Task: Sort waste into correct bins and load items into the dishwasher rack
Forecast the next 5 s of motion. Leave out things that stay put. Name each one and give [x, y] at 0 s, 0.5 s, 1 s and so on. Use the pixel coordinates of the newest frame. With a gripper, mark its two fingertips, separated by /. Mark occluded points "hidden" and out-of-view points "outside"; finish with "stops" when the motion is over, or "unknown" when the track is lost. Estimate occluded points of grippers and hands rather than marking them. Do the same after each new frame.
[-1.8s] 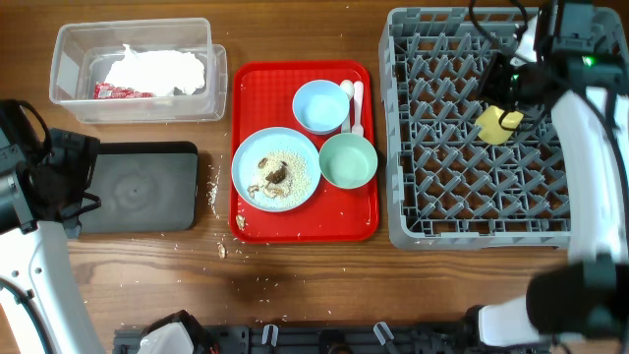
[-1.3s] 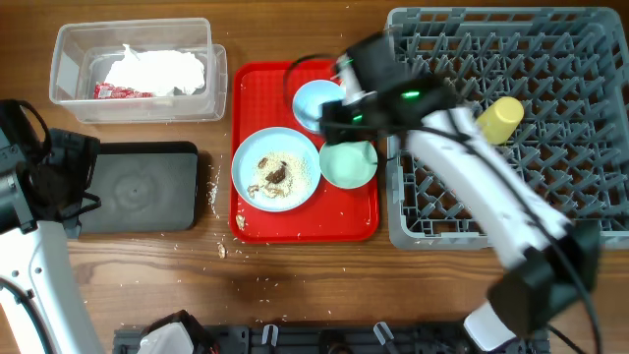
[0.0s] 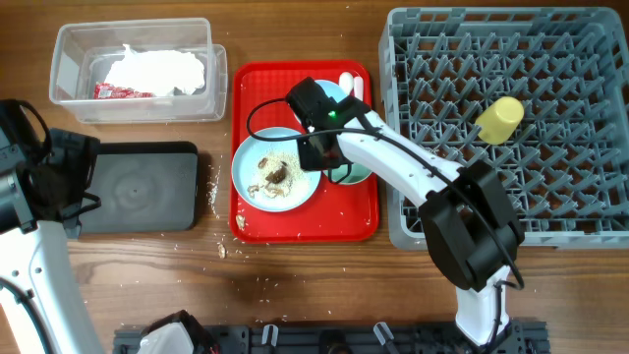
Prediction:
green bowl: [347, 156] [351, 150] [460, 121] [429, 131] [439, 136] [449, 141] [460, 147] hidden [461, 146] stops
light blue bowl: [320, 106] [319, 107] [319, 107] [319, 107] [319, 107] [319, 107] [319, 107] [319, 107] [319, 107] [315, 99] [311, 90]
robot's right gripper: [319, 161]/[319, 161] [329, 143]/[329, 143] [451, 107]/[452, 107] [439, 122]/[439, 122] [454, 120]/[454, 120] [494, 124]/[508, 142] [413, 109]/[438, 113] [303, 79]/[326, 75] [276, 110]/[295, 105] [288, 106]/[296, 104] [282, 95]/[282, 95]

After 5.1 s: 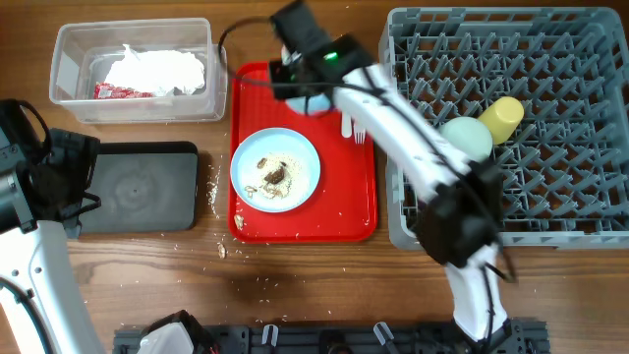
light blue bowl: [311, 88] [423, 97] [443, 148] [448, 170] [457, 191] [467, 201] stops
robot's right gripper: [286, 75]/[286, 75] [427, 92]/[428, 92] [431, 141]/[431, 141] [445, 164]/[445, 164] [467, 161]/[468, 166] [523, 157]/[538, 172] [473, 201]/[474, 201] [497, 192]/[500, 193] [477, 171]/[480, 173] [480, 148]/[489, 155] [463, 124]/[467, 127]

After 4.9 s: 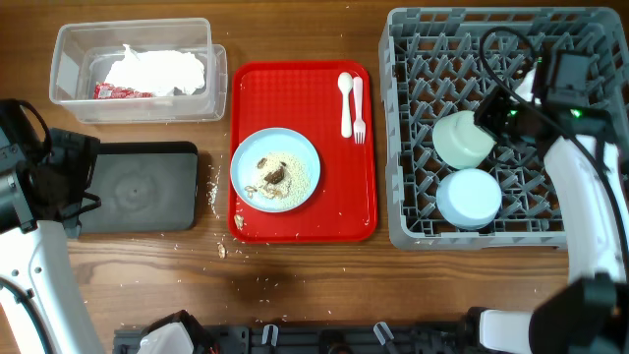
white plastic spoon: [346, 103] [346, 103] [346, 103] [346, 103] [346, 103] [346, 103] [339, 104] [388, 62] [411, 64] [401, 102] [401, 102]
robot's right gripper: [474, 116]/[478, 119] [450, 137]/[451, 138] [415, 123]/[438, 129] [338, 96]/[376, 95] [327, 82]/[351, 84] [331, 100]/[352, 101] [337, 103]/[342, 103] [372, 47]/[376, 47] [407, 60]/[415, 60] [378, 73]/[393, 74] [331, 78]/[365, 79]

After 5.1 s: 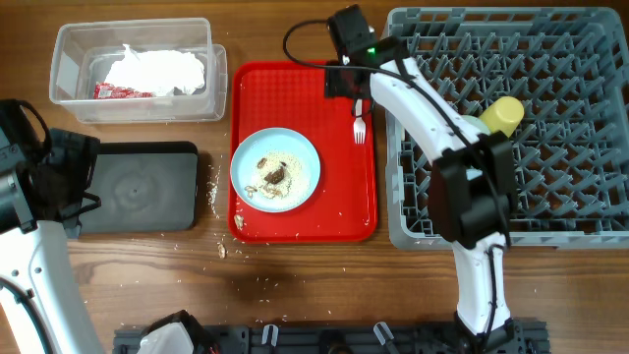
white plastic fork: [359, 111] [353, 114] [347, 116] [332, 69] [314, 50] [314, 50] [314, 50] [315, 51] [319, 53] [323, 55] [328, 56]
robot's right gripper: [335, 89]/[363, 90] [337, 107]/[360, 108] [345, 115]/[349, 115] [412, 63]/[414, 64] [318, 46]/[351, 45] [296, 29]/[339, 21] [307, 66]/[338, 68] [319, 66]/[335, 76] [321, 64]/[330, 74] [321, 66]/[327, 73] [322, 71]/[322, 72]

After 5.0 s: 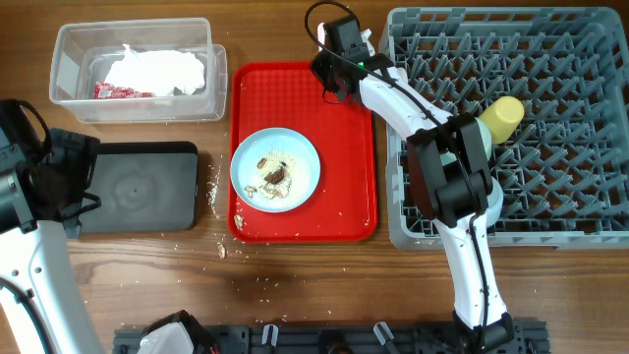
white plastic fork: [327, 56] [347, 60] [385, 71] [408, 82] [409, 96] [410, 108] stops
robot's left gripper: [70, 209]/[85, 150] [70, 209]/[85, 150] [70, 209]/[85, 150] [70, 209]/[85, 150] [70, 209]/[85, 150] [70, 209]/[85, 150] [70, 209]/[85, 150] [70, 209]/[85, 150] [69, 210]/[84, 150] [120, 200]/[133, 142] [233, 166]/[277, 133]
robot's right gripper: [322, 71]/[322, 72] [340, 43]/[341, 43] [420, 79]/[420, 79] [420, 91]/[421, 92] [409, 95]/[437, 103] [521, 91]/[570, 127] [559, 99]/[603, 141] stops

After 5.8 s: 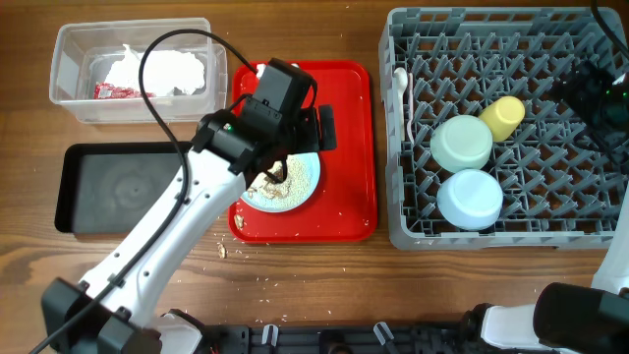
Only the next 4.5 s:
light blue plate with food scraps: [275, 170] [275, 170] [275, 170] [275, 170] [275, 170] [275, 170] [273, 174] [269, 178] [263, 181] [257, 184]
robot's left gripper: [280, 131]/[331, 127] [289, 151]/[321, 153] [308, 161]/[335, 163] [311, 169]/[332, 169] [310, 175]/[326, 175] [311, 173]/[321, 173] [314, 175]/[317, 175] [313, 181]/[313, 181] [307, 184]/[307, 184] [301, 186]/[301, 186]

